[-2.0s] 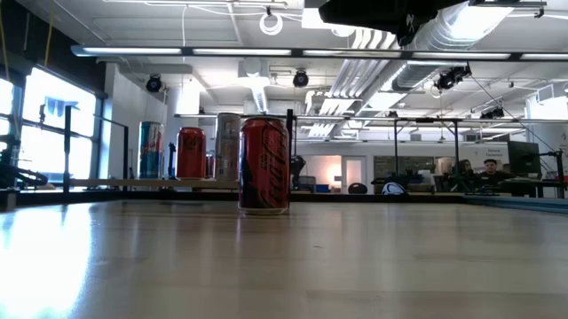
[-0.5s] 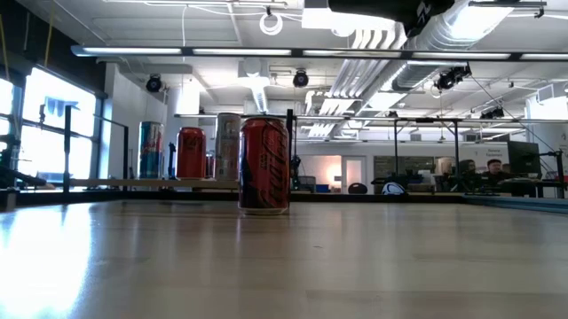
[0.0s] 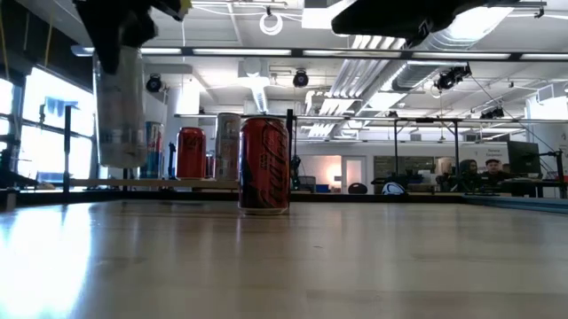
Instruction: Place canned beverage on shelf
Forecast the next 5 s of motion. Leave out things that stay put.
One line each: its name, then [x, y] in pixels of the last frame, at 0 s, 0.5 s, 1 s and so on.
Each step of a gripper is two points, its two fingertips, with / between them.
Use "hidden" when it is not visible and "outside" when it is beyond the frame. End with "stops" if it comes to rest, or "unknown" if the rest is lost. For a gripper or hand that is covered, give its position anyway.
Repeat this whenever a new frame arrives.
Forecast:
tall silver can: [120, 107] [167, 124] [215, 121] [220, 132] [223, 139] stops
robot's left gripper: [125, 78]/[111, 74] [166, 100]/[161, 99] [210, 100]/[210, 98] [221, 117]/[220, 118] [223, 119]/[222, 118] [223, 120]/[223, 118] [221, 121]/[220, 119] [221, 120]/[220, 119] [226, 95]/[228, 96] [233, 59]/[237, 53] [209, 83]/[210, 72]
robot's right gripper: [334, 26]/[334, 26] [322, 51]/[322, 51] [310, 78]/[310, 78] [311, 82]/[311, 82] [311, 82]/[311, 82] [311, 82]/[311, 82] [311, 82]/[311, 82] [311, 82]/[311, 82] [313, 85]/[313, 85] [314, 89]/[314, 89] [311, 83]/[311, 83]

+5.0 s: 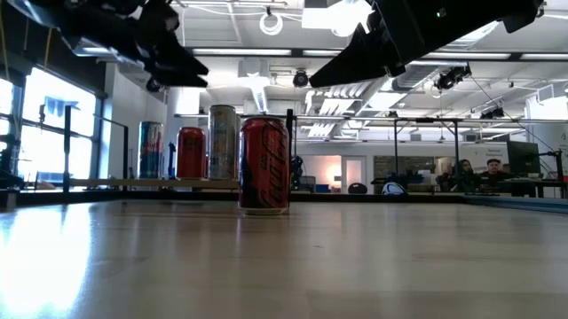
red Coca-Cola can: [264, 166] [264, 166] [264, 166] [264, 166] [264, 166] [256, 166] [235, 164] [168, 156] [153, 167] stops
robot's left gripper: [209, 83]/[210, 72] [208, 82]/[206, 72] [193, 41]/[193, 40] [185, 38]/[185, 38] [184, 39]/[184, 39] [183, 45]/[183, 45] [178, 37]/[178, 37] [165, 28]/[165, 28] [163, 30]/[163, 30] stops
robot's right gripper: [311, 83]/[311, 83] [309, 78]/[309, 78] [276, 93]/[276, 93] [268, 84]/[269, 88] [266, 101]/[270, 112] [246, 123]/[252, 133] [226, 99]/[234, 110] [152, 106]/[170, 115] [133, 126]/[156, 133] [130, 102]/[151, 107] [166, 91]/[167, 92]

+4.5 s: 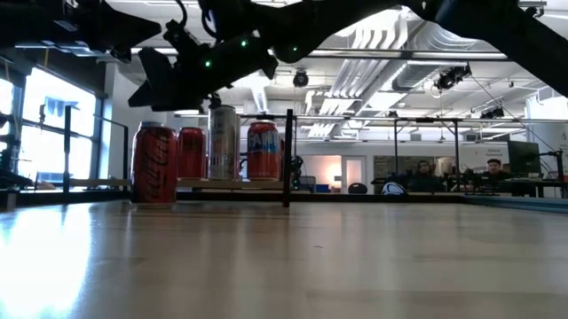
red Coca-Cola can: [154, 167] [154, 167] [154, 167] [154, 167] [154, 167] [153, 167] [138, 166] [156, 146] [176, 147] stops
robot's left gripper: [163, 29]/[163, 29] [163, 33]/[163, 33] [164, 69]/[164, 69] [151, 106]/[146, 102] [168, 116]/[162, 111] [163, 137]/[159, 134] [152, 139]/[141, 137] [169, 113]/[160, 110] [181, 123]/[175, 124] stops
robot's right gripper: [130, 102]/[151, 107] [166, 91]/[167, 92] [270, 82]/[270, 82] [296, 91]/[296, 91] stops

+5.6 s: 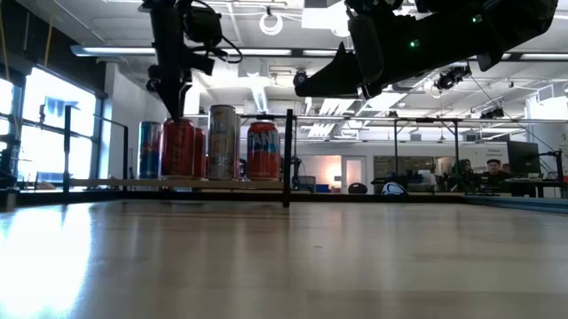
robot's left gripper: [181, 118]/[177, 120] [177, 93]/[176, 94] [164, 120]/[164, 122] [170, 124]/[170, 124] [178, 101]/[178, 101] [200, 109]/[200, 109] [206, 121]/[206, 121] [199, 114]/[199, 114] [195, 86]/[195, 86] [197, 84]/[197, 84] [198, 80]/[198, 80]
robot's right gripper: [297, 92]/[297, 92] [297, 93]/[297, 93] [300, 89]/[300, 89] [300, 89]/[300, 89] [301, 87]/[301, 87] [301, 86]/[301, 86] [301, 85]/[301, 85] [302, 86]/[302, 86] [349, 53]/[349, 53] outside outside

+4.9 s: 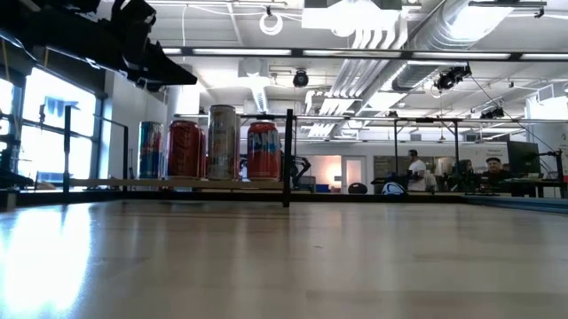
blue and silver Red Bull can: hidden hidden hidden hidden hidden hidden hidden hidden [277, 92] [218, 104] [227, 141]
robot's left gripper: [198, 81]/[198, 81] [198, 77]/[198, 77] [195, 82]/[195, 82] [195, 82]/[195, 82] [195, 82]/[195, 82] [193, 89]/[193, 89] [185, 101]/[185, 101] [177, 86]/[177, 86] [168, 80]/[168, 80] stops
robot's right gripper: outside outside outside outside outside outside outside [480, 20]/[496, 36] [279, 43]/[298, 62] [227, 54]/[248, 72] [242, 113]/[263, 120]

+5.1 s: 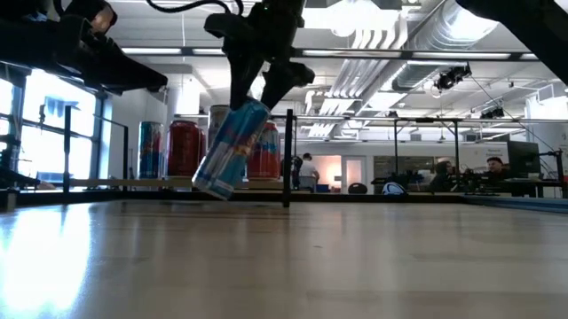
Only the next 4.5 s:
blue and silver Red Bull can: [232, 149] [241, 154] [237, 157] [247, 170] [267, 190] [271, 194] [263, 194] [244, 189] [226, 179] [215, 163]
robot's left gripper: [168, 80]/[168, 80] [168, 81]/[168, 81] [167, 83]/[167, 83] [167, 83]/[167, 83] [166, 85]/[166, 85] [173, 120]/[173, 120] [184, 165]/[184, 165] [195, 188]/[195, 188] [193, 200]/[193, 200] [186, 207]/[186, 207]
robot's right gripper: [239, 110]/[260, 118] [244, 116]/[266, 122] [234, 122]/[258, 127] [222, 118]/[250, 125] [314, 111]/[316, 109] [350, 154]/[350, 154] [329, 187]/[329, 187] [289, 186]/[289, 186] [278, 174]/[278, 174] [242, 118]/[242, 118]

